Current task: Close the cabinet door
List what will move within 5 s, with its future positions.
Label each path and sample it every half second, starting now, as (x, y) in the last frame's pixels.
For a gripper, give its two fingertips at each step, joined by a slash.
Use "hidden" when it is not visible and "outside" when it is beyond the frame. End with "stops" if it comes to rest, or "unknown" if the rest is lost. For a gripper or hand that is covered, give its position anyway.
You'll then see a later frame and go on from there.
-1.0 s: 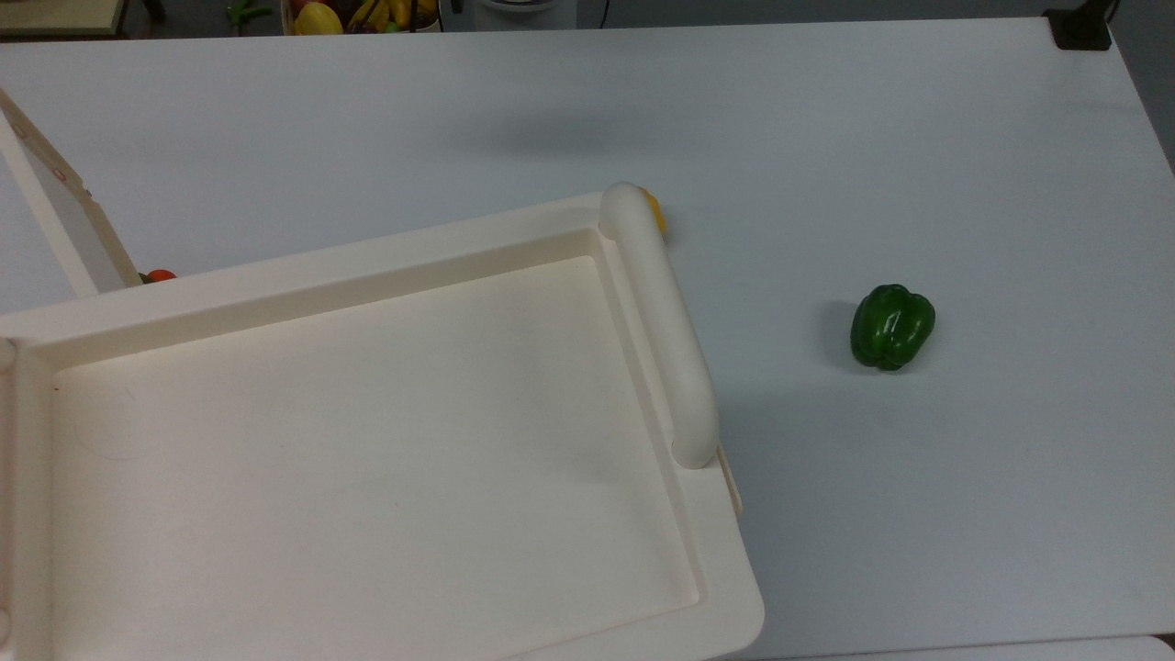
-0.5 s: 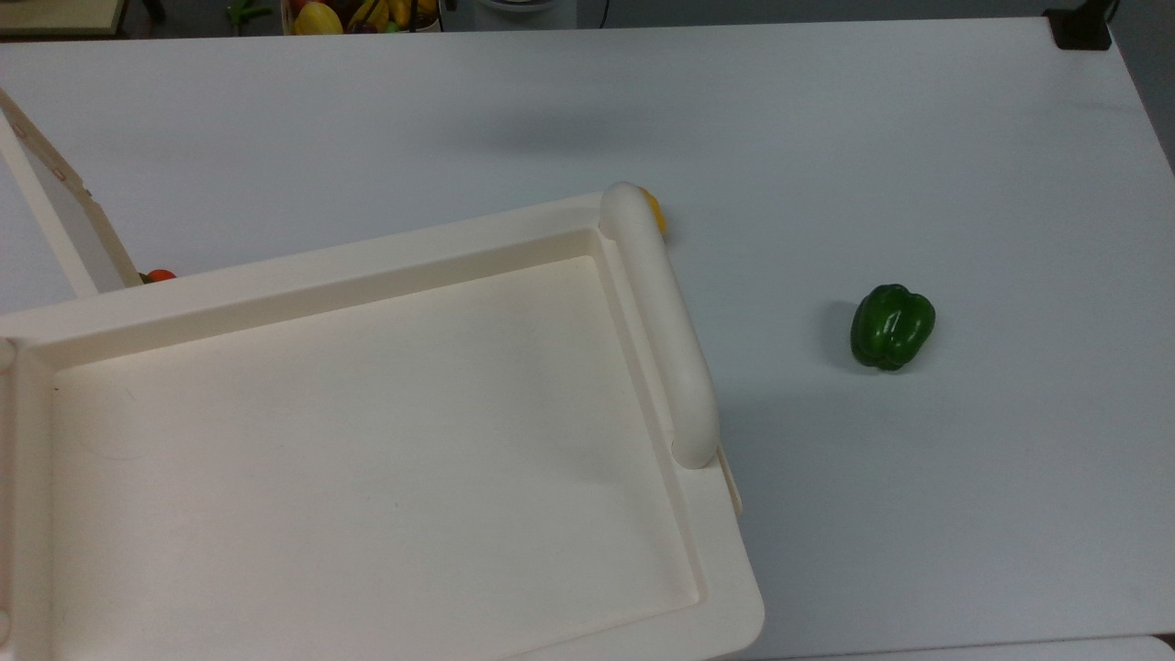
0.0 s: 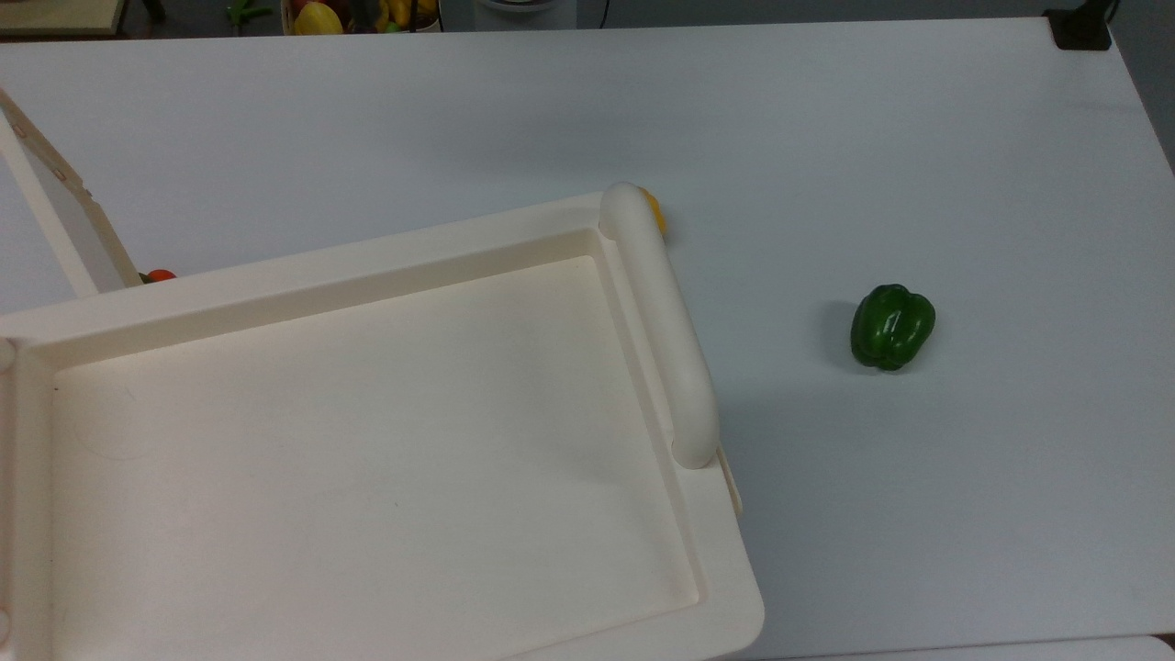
cream cabinet door: (77, 228) (77, 228) (77, 228) (100, 221) (185, 204) (278, 210) (343, 241) hidden hidden hidden hidden
gripper: (359, 36)/(360, 36) outside outside outside (106, 134)/(106, 134) (254, 164)/(254, 164) (360, 198)/(360, 197) (392, 272)/(392, 272) (421, 312)/(422, 312) (422, 317)/(423, 317) (446, 286)/(447, 286)

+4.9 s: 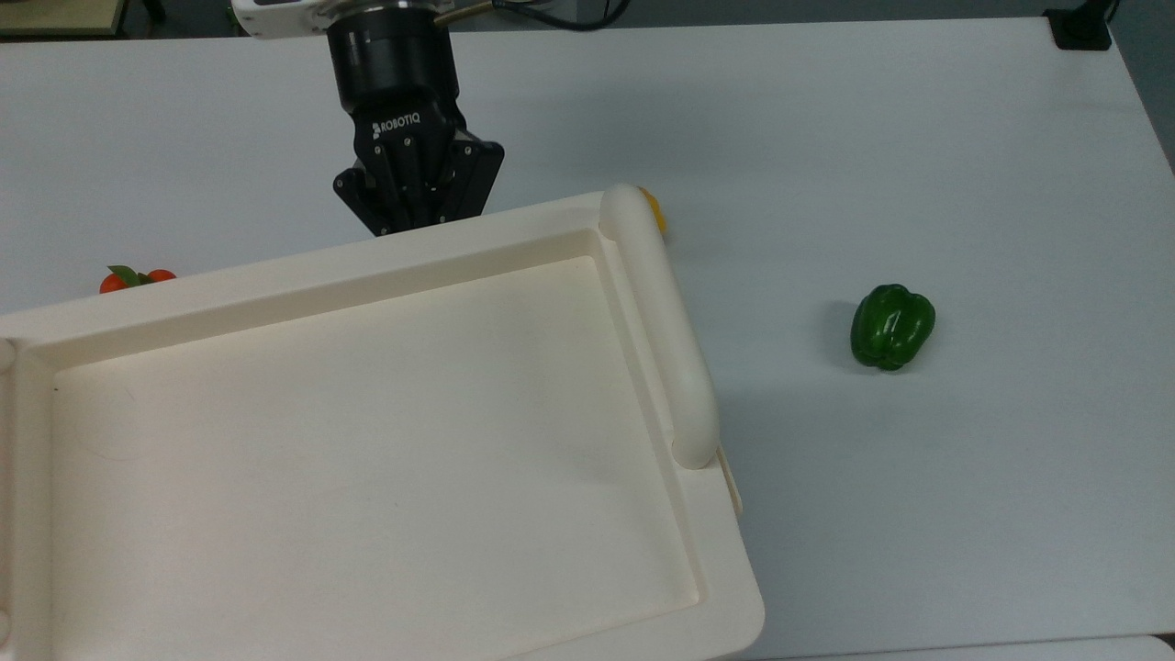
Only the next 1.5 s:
gripper: (441, 292)/(442, 292) (467, 195)/(474, 194) (444, 56)/(517, 49) (459, 2)/(556, 8)

